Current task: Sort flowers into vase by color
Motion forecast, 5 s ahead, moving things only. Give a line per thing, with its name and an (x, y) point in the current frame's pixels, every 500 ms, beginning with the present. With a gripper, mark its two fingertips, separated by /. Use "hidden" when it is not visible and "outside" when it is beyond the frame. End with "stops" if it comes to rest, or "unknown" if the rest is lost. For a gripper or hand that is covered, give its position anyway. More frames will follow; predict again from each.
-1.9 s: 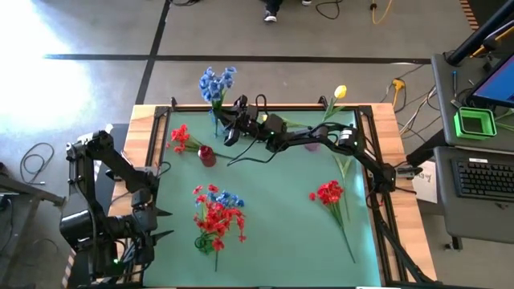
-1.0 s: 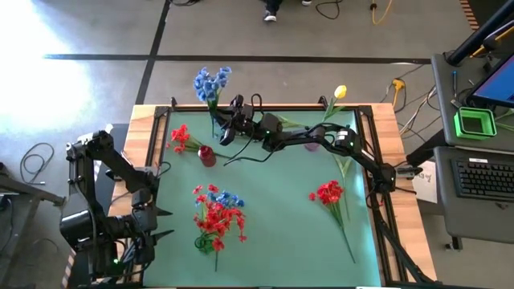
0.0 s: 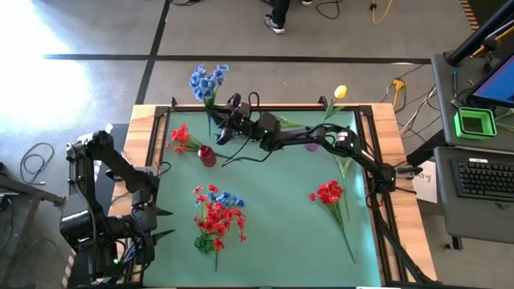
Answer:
blue flower bunch: (208, 90) (201, 86) (210, 86) (221, 102) (219, 115) (217, 117) (217, 122) (215, 123) (201, 100) (189, 106) (177, 113)
robot's left gripper: (173, 215)/(174, 230) (177, 210)/(179, 225) (191, 190)/(196, 205) (215, 186)/(217, 202) (207, 136)/(211, 153) (221, 114)/(223, 131) (231, 118)/(231, 130) (229, 120)/(229, 120) (206, 101)/(206, 101) (191, 111)/(191, 111) (184, 116)/(184, 116)
robot's right gripper: (207, 106)/(207, 106) (205, 105)/(205, 104) (225, 96)/(225, 95) (241, 117)/(241, 117) (233, 124)/(233, 124) (229, 126)/(229, 125) (229, 126)/(229, 124) (228, 129)/(230, 119) (235, 119)/(241, 105) (243, 126)/(248, 112) (247, 130)/(253, 116)

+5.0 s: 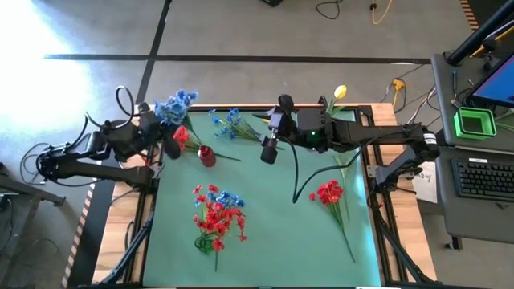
blue flower bunch: (177, 113) (182, 118) (187, 123) (193, 132) (199, 139) stops
robot's left gripper: (184, 116)/(184, 116) (191, 124)/(191, 124) (192, 126)/(194, 128) (189, 129)/(195, 137) (186, 133)/(194, 144) (174, 134)/(183, 144) (173, 134)/(182, 144) (170, 129)/(180, 138) (164, 121)/(175, 131) stops
robot's right gripper: (247, 130)/(253, 116) (247, 130)/(253, 116) (247, 131)/(252, 118) (248, 132)/(253, 119) (248, 133)/(253, 120) (251, 142)/(255, 129) (256, 152)/(260, 140) (257, 153)/(263, 139) (246, 148)/(252, 134) (258, 164)/(263, 152) (273, 189)/(278, 177)

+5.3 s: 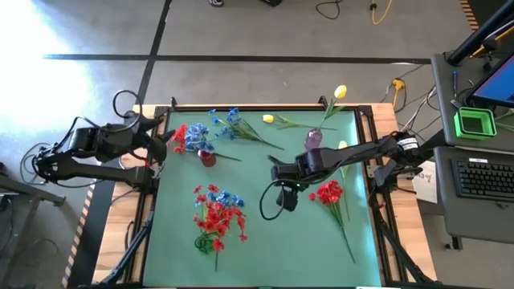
red flower bunch: (332, 205) (332, 205) (332, 205) (332, 205) (331, 205) (330, 206) (318, 198) (299, 185) (288, 176) (289, 188) (276, 191)
robot's left gripper: (165, 120)/(175, 130) (181, 135)/(188, 146) (183, 139)/(189, 151) (183, 139)/(188, 151) (180, 133)/(186, 145) (187, 130)/(191, 145) (183, 125)/(187, 141) (191, 132)/(193, 148) (190, 144)/(191, 157) (193, 165)/(192, 177) (195, 162)/(194, 176)
robot's right gripper: (286, 196)/(292, 184) (299, 200)/(307, 185) (310, 201)/(320, 190) (335, 218)/(348, 209) (331, 218)/(344, 211) (330, 215)/(335, 213) (324, 217)/(324, 216) (300, 188)/(300, 187) (280, 183)/(280, 181) (274, 199)/(273, 197) (261, 197)/(261, 195)

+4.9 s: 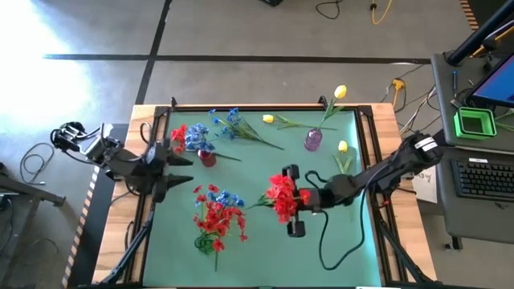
red flower bunch: (281, 198) (255, 163) (228, 157) (202, 151) (201, 148) (198, 144) (182, 143) (162, 162) (160, 198) (157, 234) (154, 258)
robot's left gripper: (194, 164)/(193, 178) (191, 152)/(191, 169) (194, 144)/(196, 162) (199, 136)/(203, 153) (203, 139)/(204, 146) (203, 142)/(203, 142) (191, 140)/(191, 140) (173, 166)/(173, 166) (167, 189)/(167, 189) (166, 233)/(166, 233) (170, 255)/(170, 255)
robot's right gripper: (263, 202)/(263, 200) (241, 164)/(241, 162) (209, 150)/(209, 148) (196, 149)/(196, 147) (196, 149)/(196, 147) (197, 151)/(197, 146) (217, 151)/(217, 136) (238, 153)/(237, 138) (254, 161)/(254, 146) (256, 170)/(256, 155) (258, 184)/(256, 169)

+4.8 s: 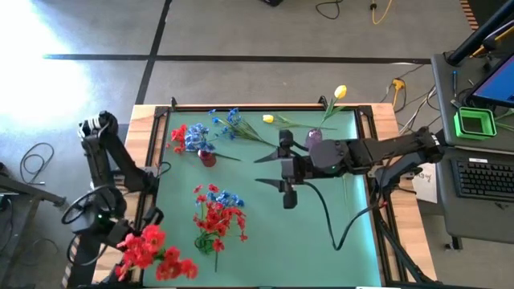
red flower bunch: (156, 255) (151, 263) (171, 252) (181, 251) (193, 237) (193, 236) (192, 241) (192, 241) (198, 238) (197, 236) (193, 231)
robot's left gripper: (167, 256)/(167, 256) (171, 259)/(171, 259) (186, 250)/(186, 250) (195, 246)/(195, 246) (201, 238)/(201, 238) (202, 237)/(202, 237) (200, 243)/(200, 243) (200, 243)/(200, 243) (204, 243)/(204, 243) (204, 244)/(204, 245) (202, 233)/(201, 241)
robot's right gripper: (256, 178)/(255, 163) (260, 193)/(259, 178) (261, 197)/(260, 182) (259, 199)/(258, 184) stops

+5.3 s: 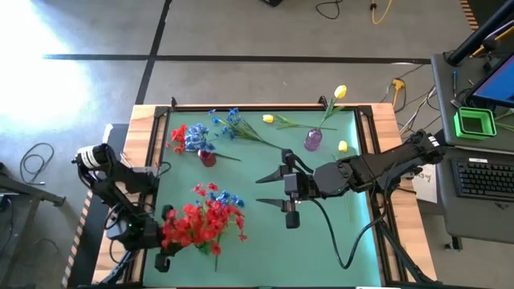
red flower bunch: (190, 227) (177, 233) stops
yellow tulip: (344, 170) (344, 170) (344, 170) (344, 170) (344, 170) (344, 170) (344, 170) (343, 170) (324, 185) (321, 190) (320, 193)
robot's left gripper: (194, 228)/(194, 241) (184, 226)/(183, 244) (179, 232)/(176, 250) (165, 243)/(158, 262) (154, 251)/(147, 271) (150, 253)/(143, 274) (152, 253)/(146, 272) stops
robot's right gripper: (257, 198)/(256, 183) (257, 188)/(258, 173) (271, 181)/(276, 171) (311, 168)/(320, 163) (326, 173)/(335, 168) (337, 170)/(347, 167) (343, 172)/(350, 170) (344, 172)/(344, 172) (324, 189)/(326, 188) (316, 191)/(325, 187) (316, 191)/(317, 190)

